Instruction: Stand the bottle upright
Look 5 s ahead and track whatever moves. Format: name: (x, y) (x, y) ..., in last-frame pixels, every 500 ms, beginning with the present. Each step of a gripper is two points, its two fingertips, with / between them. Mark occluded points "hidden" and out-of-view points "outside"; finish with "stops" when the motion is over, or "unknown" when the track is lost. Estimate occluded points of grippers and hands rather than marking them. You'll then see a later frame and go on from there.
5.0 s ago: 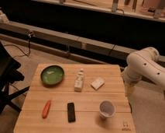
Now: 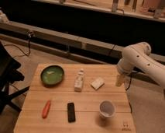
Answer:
robot's right gripper: (116, 85)/(116, 68) (114, 83)/(114, 67) (112, 81)/(113, 65) (111, 79)/(112, 64) (109, 78)/(111, 62) (107, 76)/(110, 61) (106, 75)/(109, 61) (101, 76)/(100, 60) (92, 75)/(82, 62) (94, 75)/(84, 62) (93, 75)/(82, 63)

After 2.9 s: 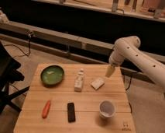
robot's right gripper: (106, 76)/(109, 61) (104, 75)/(104, 60) (93, 76)/(84, 61) (95, 75)/(84, 62) (93, 75)/(82, 63) (92, 76)/(83, 63) (92, 75)/(81, 64) (91, 75)/(81, 63) (91, 75)/(80, 64) (91, 75)/(79, 64) (90, 74)/(79, 64)

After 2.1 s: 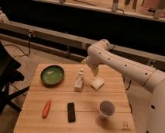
robot's right gripper: (93, 75)/(82, 63) (92, 76)/(82, 63) (92, 75)/(81, 64) (91, 75)/(80, 64) (91, 75)/(80, 64) (91, 75)/(79, 64) (90, 74)/(79, 64) (90, 74)/(78, 64) (90, 73)/(78, 64) stops

